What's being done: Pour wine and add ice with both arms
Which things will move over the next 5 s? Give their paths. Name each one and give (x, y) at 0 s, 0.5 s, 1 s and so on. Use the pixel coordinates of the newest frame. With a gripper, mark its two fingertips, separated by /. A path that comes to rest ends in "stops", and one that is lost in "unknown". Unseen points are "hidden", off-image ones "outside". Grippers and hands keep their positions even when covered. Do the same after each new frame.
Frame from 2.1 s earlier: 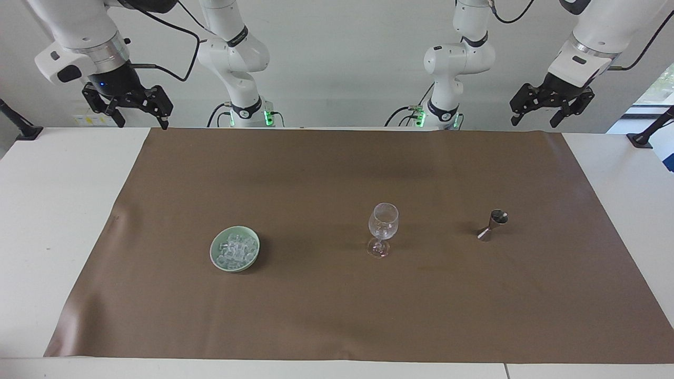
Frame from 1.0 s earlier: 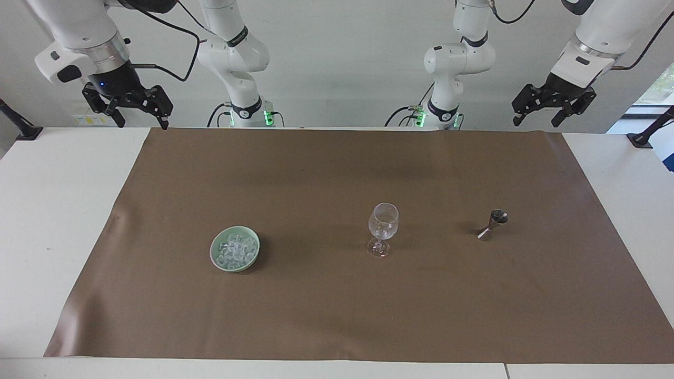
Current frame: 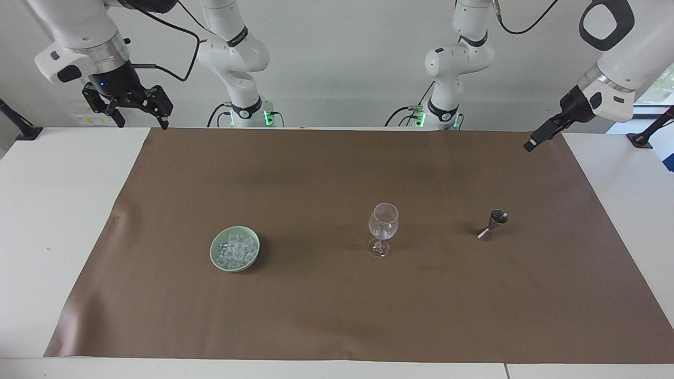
robot's left gripper: (528, 149)/(547, 138) (550, 175)/(546, 157) (567, 192)/(547, 169) (555, 207)/(532, 185) (540, 213)/(517, 191) (524, 220)/(502, 199) (517, 224)/(495, 204) (506, 228)/(484, 207) (500, 231)/(478, 211) stops

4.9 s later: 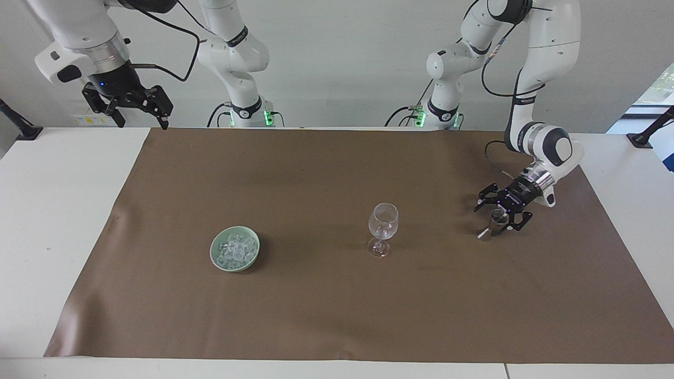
steel double-cone jigger: (493, 224) (493, 224) (493, 224) (491, 223) (489, 222) (488, 221) (488, 221) (489, 221) (491, 220) (491, 216) (483, 214)
robot's left gripper: (500, 233)/(477, 213) (497, 234)/(476, 215) (494, 233)/(477, 218) (492, 233)/(478, 220) (489, 231)/(481, 224) (488, 230)/(482, 225) (488, 230)/(483, 225) (490, 229)/(485, 225) (494, 228)/(488, 223) (490, 225)/(484, 219) (482, 223)/(476, 217)

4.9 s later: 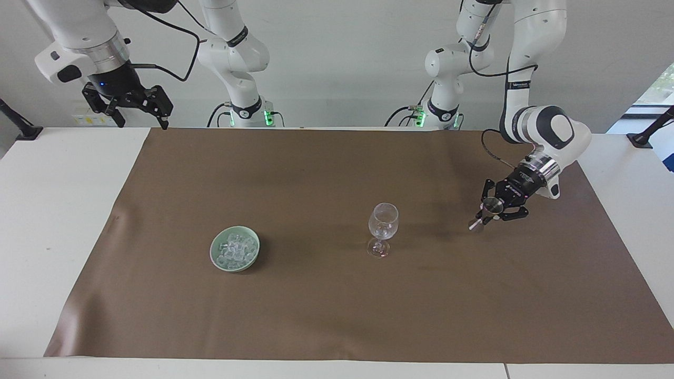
steel double-cone jigger: (485, 214) (466, 215) (449, 215) (435, 214) (426, 212) (419, 212) (416, 214) (412, 216) stops
robot's left gripper: (483, 222)/(477, 217) (467, 224)/(461, 219) (449, 226)/(442, 220) (437, 224)/(430, 219) (428, 223)/(421, 218) (422, 224)/(415, 219) (418, 226)/(412, 222) stops

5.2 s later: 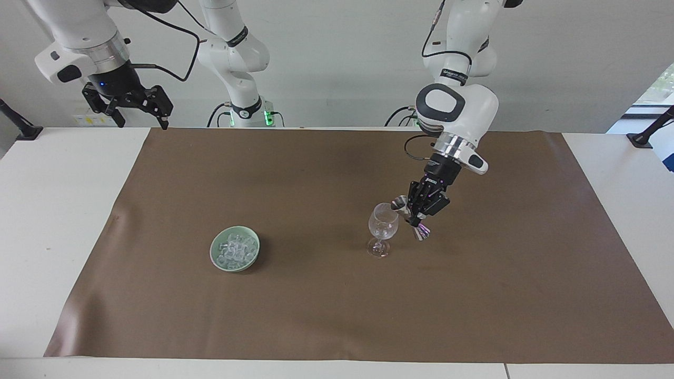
robot's right gripper: (123, 125)/(164, 126) (123, 125)/(164, 126) (123, 125)/(164, 126) (123, 124)/(164, 126) (124, 125)/(164, 126) (130, 139)/(170, 141) (148, 149)/(186, 150) stops

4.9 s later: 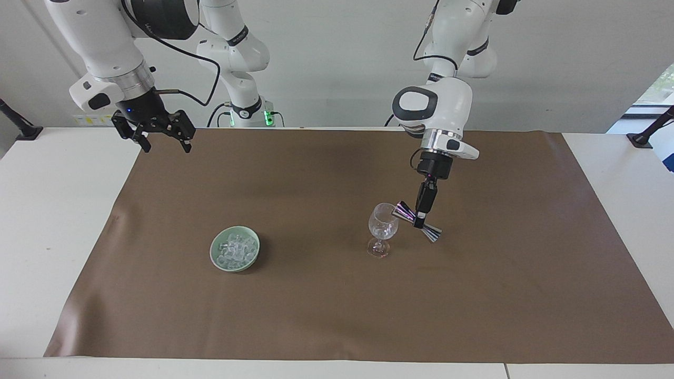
steel double-cone jigger: (417, 221) (415, 221) (415, 221) (415, 221) (416, 221) (416, 221) (416, 221) (416, 222) (416, 221) (424, 225) (431, 223)
robot's left gripper: (416, 227)/(416, 227) (416, 228)/(416, 228) (417, 228)/(417, 228) (417, 227)/(417, 227) (417, 227)/(418, 227) (417, 227)/(418, 228) (417, 228)/(418, 228) (416, 228)/(418, 228) (417, 227)/(418, 228) (426, 231)/(426, 231) (435, 229)/(432, 229)

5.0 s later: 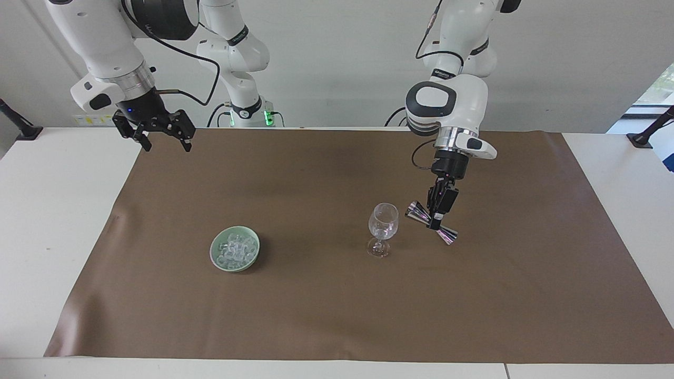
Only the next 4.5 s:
steel double-cone jigger: (431, 223) (439, 222) (453, 224) (467, 224) (489, 214) (514, 220) (517, 227) (515, 229) (509, 233) (504, 232)
robot's left gripper: (435, 229)/(432, 229) (444, 231)/(439, 229) (467, 235)/(459, 232) (472, 236)/(464, 231) (491, 225)/(484, 219) (512, 232)/(505, 226) (515, 238)/(508, 232) (512, 239)/(506, 233) (507, 243)/(501, 238) (500, 241)/(494, 236)
robot's right gripper: (150, 149)/(187, 149) (154, 158)/(191, 158) (189, 191)/(224, 190) (208, 227)/(241, 225) (216, 240)/(248, 238) (219, 240)/(249, 239) (223, 244)/(246, 243) (224, 244)/(243, 244) stops

